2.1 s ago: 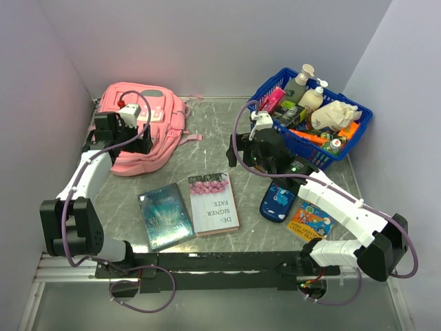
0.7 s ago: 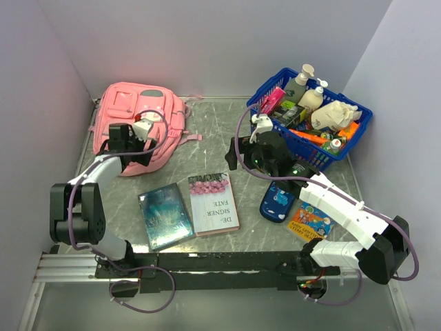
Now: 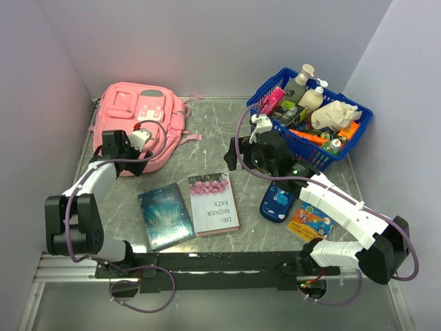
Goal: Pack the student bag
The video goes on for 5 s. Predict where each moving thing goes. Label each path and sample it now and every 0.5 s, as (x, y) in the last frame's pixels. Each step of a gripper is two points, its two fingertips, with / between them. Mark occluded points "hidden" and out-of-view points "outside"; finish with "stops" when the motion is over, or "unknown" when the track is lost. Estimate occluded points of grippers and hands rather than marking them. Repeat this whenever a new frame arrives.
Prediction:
pink backpack: (140, 128) (140, 128) (145, 129) (161, 151) (173, 177) (173, 177) (172, 177) (171, 175) (167, 167) (165, 161) (165, 161)
robot's left gripper: (123, 155)/(142, 167) (135, 161)/(135, 161) (136, 133)/(136, 133) (170, 152)/(170, 152) (173, 155)/(186, 174) (146, 147)/(163, 156) (168, 157)/(179, 171) (177, 171)/(187, 190) (183, 179)/(186, 187) (182, 175)/(182, 175) (175, 176)/(181, 190)
robot's right gripper: (226, 156)/(248, 152) (226, 157)/(247, 153) (230, 155)/(248, 152) (233, 157)/(252, 154) (232, 163)/(252, 160) (218, 175)/(237, 171) (206, 168)/(218, 165) (220, 167)/(236, 165) (226, 159)/(242, 155) (226, 161)/(240, 155) (227, 164)/(241, 158)

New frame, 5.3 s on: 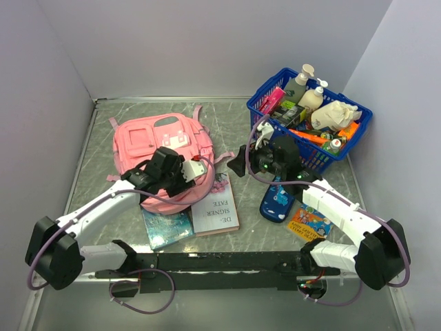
pink backpack: (165, 161) (167, 169) (171, 182) (173, 192) (173, 192) (169, 193) (168, 192) (168, 195) (169, 200) stops
white book with pink flowers: (214, 203) (214, 205) (216, 209) (220, 214) (220, 214) (220, 214) (220, 214) (220, 215) (222, 218) stops
robot's left gripper: (175, 172)/(182, 187) (178, 179)/(178, 179) (173, 188)/(173, 188) (172, 203)/(172, 205) (172, 204)/(172, 205) (171, 204)/(172, 205) (175, 201)/(175, 203) (173, 203)/(173, 204) (167, 209)/(167, 211) stops
robot's right gripper: (228, 163)/(242, 156) (229, 165)/(242, 159) (225, 167)/(237, 158) (205, 193)/(212, 177) (196, 196)/(202, 179) (193, 191)/(195, 185) (197, 188)/(197, 188) (200, 190)/(202, 183) (193, 196)/(195, 182) (191, 202)/(192, 191) (191, 196)/(191, 196)

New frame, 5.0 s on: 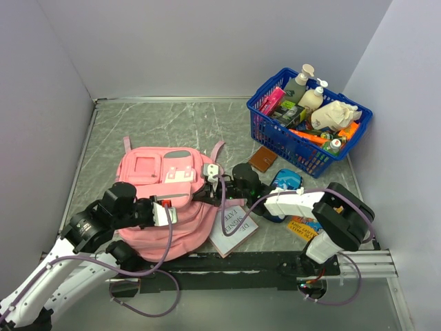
pink backpack: (168, 201) (182, 190) (196, 179) (195, 178) (194, 177) (194, 177) (194, 177) (191, 176) (171, 182) (175, 176) (183, 171)
robot's left gripper: (169, 209)/(169, 210) (182, 202)/(182, 203) (186, 194)/(187, 195) (185, 195)/(186, 196) (184, 190)/(185, 191) (184, 190)/(184, 191) (184, 190)/(184, 191) (183, 190)/(184, 191) (178, 190)/(179, 191) (172, 182)/(185, 199) (147, 178)/(158, 195)
robot's right gripper: (191, 197)/(191, 197) (203, 189)/(203, 189) (212, 191)/(212, 191) (211, 196)/(212, 195) (208, 207)/(209, 203) (212, 197)/(218, 188) (206, 196)/(211, 188) (206, 190)/(206, 190) (197, 179)/(197, 179) (205, 181)/(205, 181) (210, 181)/(210, 181)

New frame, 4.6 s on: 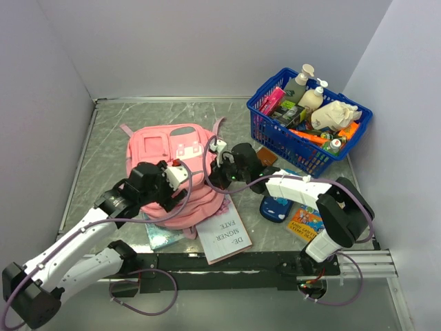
pink backpack: (176, 175) (185, 171) (188, 171) (191, 172) stops
robot's left gripper: (168, 179)/(181, 197) (149, 177)/(158, 196) (157, 175)/(162, 191) (162, 185)/(162, 185) (161, 189)/(161, 189) (163, 190)/(163, 190) stops
robot's right gripper: (207, 180)/(207, 180) (210, 181)/(210, 181) (211, 182)/(211, 182) (212, 180)/(212, 180) (212, 189)/(212, 189) (215, 197)/(220, 193) (217, 194)/(224, 189) (217, 185)/(225, 179) (214, 188)/(220, 183) (219, 186)/(219, 186) (214, 192)/(214, 192)

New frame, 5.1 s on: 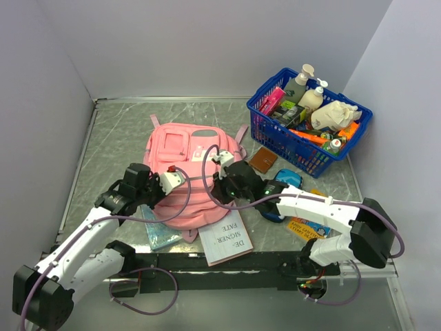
pink backpack: (191, 175) (189, 173) (167, 175) stops
robot's left gripper: (164, 193)/(164, 193) (163, 187)/(163, 187) (161, 197)/(161, 197) (170, 194)/(170, 194) (170, 190)/(175, 197) (170, 175)/(181, 192) (178, 170)/(187, 183) (175, 167)/(185, 180) (174, 166)/(185, 181) (173, 171)/(184, 185) (175, 165)/(188, 180)
robot's right gripper: (211, 193)/(211, 193) (195, 191)/(195, 191) (186, 186)/(186, 186) (177, 198)/(177, 198) (177, 202)/(181, 198) (208, 163)/(227, 158) (242, 160)/(263, 163) (247, 160)/(266, 163) (251, 162)/(267, 165) (263, 167)/(263, 167) (252, 168)/(252, 168)

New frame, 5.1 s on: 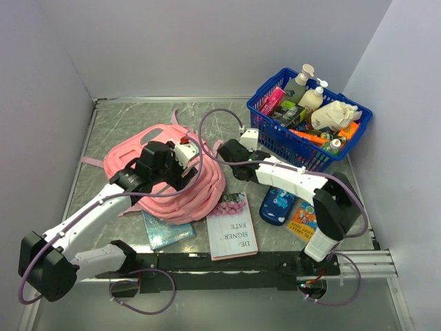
brown leather wallet: hidden hidden (244, 157) (228, 160) (217, 167) (219, 166) (223, 167) (222, 169) (206, 172) (197, 175) (195, 176)
robot's left gripper: (176, 162)/(191, 179) (178, 171)/(191, 188) (178, 176)/(186, 187) (177, 174)/(184, 183) (179, 173)/(186, 180) (182, 174)/(190, 184) (182, 175)/(187, 183) (182, 173)/(182, 173) (180, 168)/(180, 168) stops
robot's right gripper: (247, 166)/(247, 166) (247, 160)/(247, 160) (243, 161)/(243, 161) (227, 165)/(227, 165) (223, 173)/(223, 173) (226, 174)/(226, 174) (232, 173)/(232, 173) (230, 175)/(230, 175) (213, 173)/(213, 173) (205, 178)/(205, 178) (206, 178)/(206, 178)

